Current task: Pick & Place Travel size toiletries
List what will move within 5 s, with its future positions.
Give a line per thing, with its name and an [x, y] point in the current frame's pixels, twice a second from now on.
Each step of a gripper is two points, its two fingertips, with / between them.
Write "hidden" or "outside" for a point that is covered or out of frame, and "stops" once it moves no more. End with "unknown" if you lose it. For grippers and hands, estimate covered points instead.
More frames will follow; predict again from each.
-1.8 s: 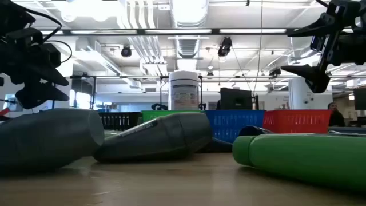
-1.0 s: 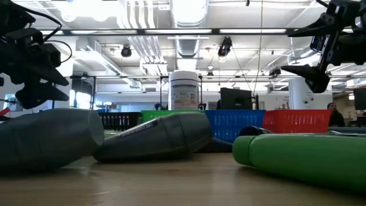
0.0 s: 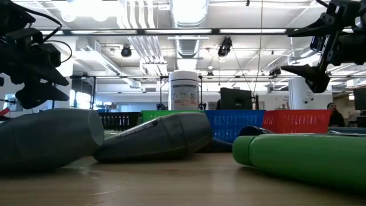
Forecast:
robot's right gripper: [286, 38]/[281, 68] [286, 38]/[281, 68] [285, 37]/[282, 68] [281, 41]/[280, 70] [281, 27]/[278, 57] [278, 33]/[281, 67] [266, 35]/[274, 68] [259, 38]/[266, 69] [315, 73]/[309, 97] [331, 109]/[298, 115] [317, 120]/[290, 121]

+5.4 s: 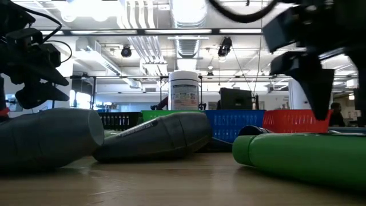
blue disposable razor: hidden hidden hidden hidden hidden [308, 88] [297, 88] [288, 105] hidden hidden hidden
robot's right gripper: [365, 124]/[323, 122] [365, 151]/[321, 143] [352, 158]/[317, 151] [329, 157]/[315, 154] [327, 153]/[326, 153] [310, 87]/[310, 87] [281, 76]/[282, 77] [283, 109]/[284, 109] [276, 115]/[286, 118] [301, 85]/[303, 95] [321, 134]/[318, 137]

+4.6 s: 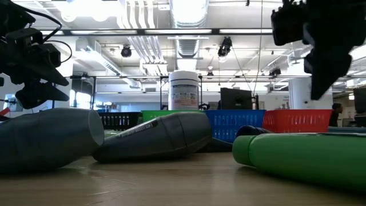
green bottle: [309, 159] [309, 159] [309, 159] [309, 159] [309, 159] [309, 159] [309, 159] [309, 159] [309, 159] [305, 157] [296, 160]
blue disposable razor: hidden hidden hidden hidden hidden [310, 87] [288, 98] hidden hidden hidden hidden
robot's right gripper: [316, 91]/[315, 100] [324, 143]/[319, 144] [331, 177]/[326, 170] [340, 164]/[340, 164] [332, 99]/[332, 99] [289, 86]/[289, 86] [276, 112]/[277, 112] [272, 116]/[285, 119] [281, 91]/[292, 101] [307, 133]/[310, 138] [304, 164]/[316, 162]

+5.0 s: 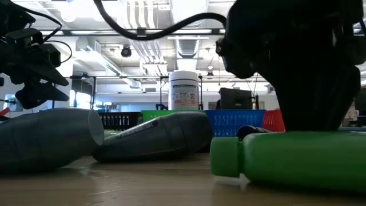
blue disposable razor: hidden [326, 79] [306, 84] hidden hidden hidden hidden hidden hidden hidden hidden
dark blue tube: [264, 140] [264, 140] [264, 140] [264, 140] [264, 140] [264, 140] [264, 140] [264, 140] [264, 140] [267, 140] [256, 75]
robot's right gripper: [304, 164]/[316, 162] [329, 162]/[329, 162] [305, 60]/[306, 60] [274, 107]/[276, 108] [273, 118]/[284, 119] [259, 94]/[279, 100] [273, 74]/[264, 83] [280, 117]/[254, 115] [271, 151]/[249, 145] [274, 151]/[258, 147] [249, 66]/[249, 70]

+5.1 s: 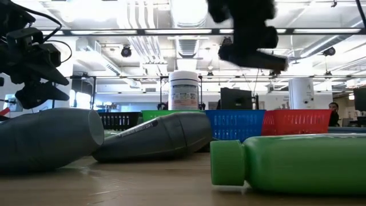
dark blue tube: [253, 58] [235, 92] [228, 107] [227, 109] hidden hidden hidden hidden hidden hidden hidden
dark blue tube: [207, 143] [207, 143] [207, 143] [207, 143] [207, 143] [207, 143] [205, 143] [219, 108] [238, 65] [234, 97] hidden
gray bottle with label: [156, 138] [156, 138] [156, 138] [156, 138] [156, 138] [156, 138] [149, 138] stops
robot's left gripper: [66, 101]/[67, 88] [66, 101]/[67, 88] [66, 101]/[67, 88] [66, 101]/[67, 88] [66, 101]/[67, 88] [66, 101]/[67, 89] [66, 102]/[67, 89] [66, 101]/[67, 88] [66, 101]/[67, 88] [65, 102]/[67, 88] [68, 96]/[71, 80]
robot's right gripper: [235, 60]/[239, 65] [220, 100]/[227, 103] [219, 110]/[227, 114] [218, 108]/[224, 111] [210, 99]/[228, 107] [237, 94]/[226, 99] [204, 133]/[190, 130] [202, 145]/[196, 143] [231, 64]/[232, 64] [226, 103]/[231, 104] [214, 90]/[229, 95]

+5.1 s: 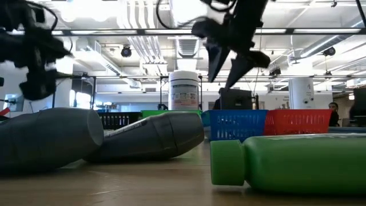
dark gray bottle: hidden hidden hidden hidden hidden hidden [119, 104] [119, 121] hidden hidden hidden
robot's left gripper: [72, 80]/[71, 60] [22, 81]/[27, 57] [8, 88]/outside [12, 126]/outside outside [73, 79]/[79, 64] [119, 107]/[133, 97] [116, 107]/[139, 93] [46, 107]/[75, 94] [28, 145]/[66, 141] [50, 103]/[59, 95]
robot's right gripper: [211, 83]/[226, 89] [246, 83]/[262, 84] [248, 77]/[260, 78] [249, 77]/[259, 78] [249, 76]/[260, 78] [254, 60]/[267, 64] [254, 63]/[270, 66] [255, 63]/[269, 66] [255, 63]/[269, 65] [256, 63]/[268, 65] [260, 65]/[268, 64]

